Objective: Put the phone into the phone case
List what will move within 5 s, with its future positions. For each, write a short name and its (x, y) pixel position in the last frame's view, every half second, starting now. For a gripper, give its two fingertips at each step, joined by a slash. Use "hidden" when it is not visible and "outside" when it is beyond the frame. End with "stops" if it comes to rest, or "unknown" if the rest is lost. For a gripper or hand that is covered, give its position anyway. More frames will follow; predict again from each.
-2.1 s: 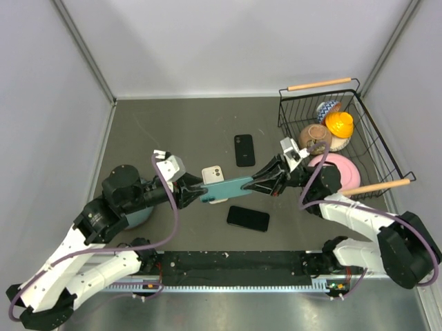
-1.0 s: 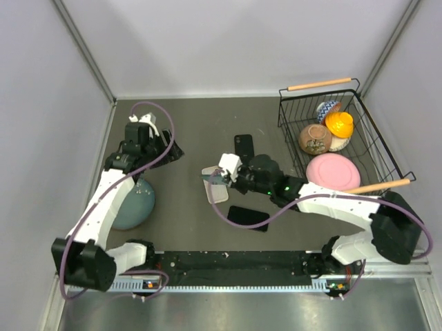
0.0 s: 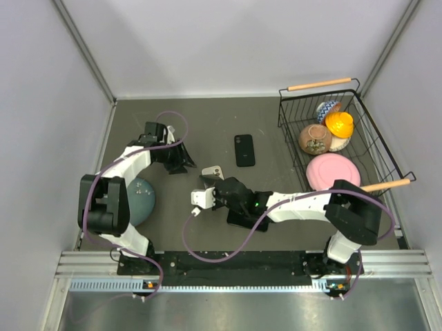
robot's left gripper: (187, 171)/(195, 166) (190, 170)/(198, 166) (192, 170)/(200, 166) (194, 173)/(202, 169) (195, 175)/(202, 171) (194, 177)/(201, 174) (194, 180)/(200, 177) (198, 181)/(203, 179) (201, 183)/(205, 181) (201, 189)/(207, 186) (203, 196)/(208, 194)
robot's right gripper: (215, 184)/(215, 184) (218, 181)/(218, 181) (216, 190)/(216, 189) (221, 198)/(221, 192) (215, 203)/(214, 192) (214, 202)/(214, 189) (213, 205)/(215, 189) (214, 194)/(222, 180) (219, 194)/(230, 185) (220, 199)/(230, 192) (217, 200)/(226, 194)

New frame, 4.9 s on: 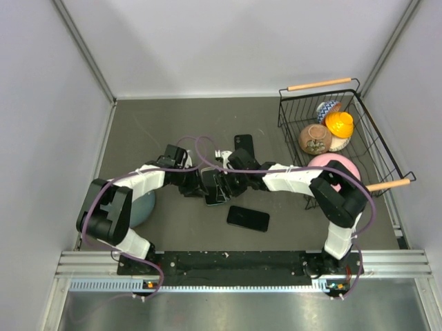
robot's left gripper: (203, 195)/(208, 193) (203, 195)/(205, 195) (202, 195)/(205, 194) (205, 163)/(205, 163) (210, 171)/(210, 171) (209, 163)/(209, 163) (209, 161)/(209, 161) (210, 165)/(210, 165) (210, 167)/(210, 167) (210, 167)/(210, 167) (200, 161)/(204, 160)
robot's right gripper: (217, 200)/(226, 194) (214, 200)/(221, 197) (215, 199)/(221, 197) (220, 193)/(221, 192) (215, 219)/(215, 219) (214, 217)/(214, 217) (211, 216)/(211, 216) (211, 212)/(211, 212) (210, 205)/(210, 205) (210, 204)/(210, 204) (212, 214)/(215, 209)

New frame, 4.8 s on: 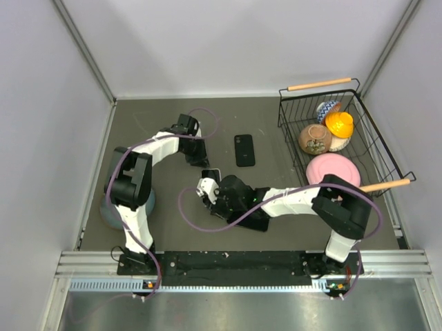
teal phone: (211, 188) (211, 187) (212, 187) (213, 187) (212, 186) (211, 186) (211, 185) (210, 175) (210, 167) (212, 169) (213, 172)
cream phone case: (211, 188) (211, 187) (212, 187) (213, 187) (213, 186) (212, 186) (211, 185) (210, 175) (210, 167) (212, 169) (213, 172)
robot's left gripper: (206, 166)/(208, 165) (195, 176)/(199, 175) (198, 184)/(201, 184) (202, 185)/(202, 185) (201, 185)/(201, 185) (202, 186)/(202, 186) (203, 187)/(203, 187) (189, 174)/(195, 172) (193, 166)/(200, 166) (199, 163)/(201, 164) (199, 165)/(201, 164)
robot's right gripper: (211, 212)/(212, 208) (218, 199)/(226, 193) (218, 192)/(227, 189) (213, 188)/(223, 186) (213, 183)/(221, 185) (209, 182)/(216, 183) (215, 182)/(215, 183) (217, 177)/(217, 177) (213, 159)/(213, 159) (217, 165)/(217, 165) (217, 168)/(217, 168)

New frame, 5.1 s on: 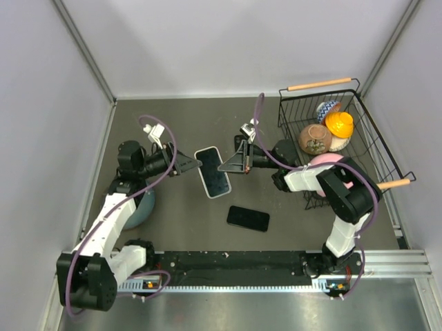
teal phone: (213, 172) (212, 165) (212, 162) (215, 166) (218, 171) (218, 172) (214, 170) (203, 166) (200, 164) (195, 167) (194, 167)
cream phone case: (213, 172) (212, 165) (212, 162) (215, 166) (218, 171) (218, 172) (214, 170) (203, 166) (200, 164) (195, 167) (194, 168)
robot's left gripper: (197, 163)/(201, 162) (203, 176)/(205, 174) (211, 181)/(211, 181) (209, 181)/(213, 179) (213, 176)/(213, 176) (212, 178)/(212, 177) (210, 174)/(210, 174) (200, 167)/(200, 167) (194, 166)/(195, 165) (183, 161)/(186, 160) (196, 161)/(196, 161)
robot's right gripper: (217, 168)/(217, 168) (217, 161)/(217, 161) (217, 158)/(217, 158) (219, 166)/(219, 166) (223, 178)/(223, 180) (226, 186)/(226, 186) (225, 182)/(227, 183) (238, 177)/(251, 171) (245, 180)/(261, 178) (247, 181)/(264, 180) (249, 181)/(266, 180)

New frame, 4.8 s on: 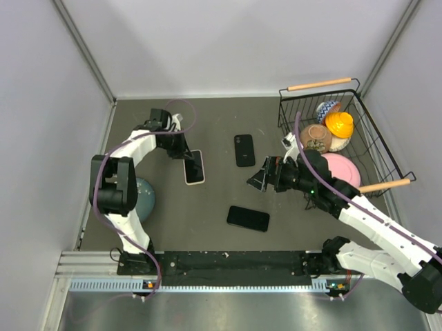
black phone case: (244, 150) (244, 150) (244, 150) (244, 150) (244, 150) (245, 150) (247, 150) (244, 163) stops
robot's left gripper: (193, 157)/(193, 157) (196, 166)/(196, 166) (175, 155)/(194, 150) (166, 180)/(186, 172) (159, 178)/(177, 167) (158, 178)/(175, 167) (163, 177)/(180, 169) (179, 177)/(191, 171) (198, 168)/(209, 163) (188, 163)/(201, 158) (187, 163)/(201, 158)
robot's right gripper: (247, 181)/(265, 179) (250, 181)/(270, 181) (245, 160)/(268, 159) (233, 158)/(254, 151) (242, 174)/(259, 159) (234, 153)/(254, 146) (240, 155)/(256, 152) (235, 166)/(248, 163) (230, 169)/(248, 165) (234, 170)/(254, 164) (237, 172)/(253, 167)

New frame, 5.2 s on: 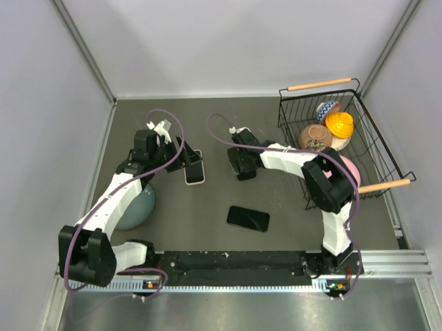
black phone case: (244, 164) (233, 162) (225, 161) (232, 165) (230, 173) (233, 174) (236, 175) stops
robot's left gripper: (188, 163)/(201, 158) (202, 166)/(212, 161) (221, 156)/(224, 154) (232, 160)/(232, 160) (232, 166)/(233, 166) (222, 160)/(243, 156) (179, 161)/(198, 152) (164, 174)/(184, 166) (168, 179)/(187, 172) (171, 180)/(189, 174) (182, 180)/(196, 175)
robot's right gripper: (237, 172)/(252, 167) (227, 170)/(242, 168) (220, 170)/(232, 169) (236, 173)/(255, 171) (256, 180)/(277, 177) (259, 189)/(280, 182) (245, 215)/(256, 196) (245, 230)/(250, 208) (244, 229)/(250, 209) (244, 226)/(249, 210) (245, 209)/(256, 198)

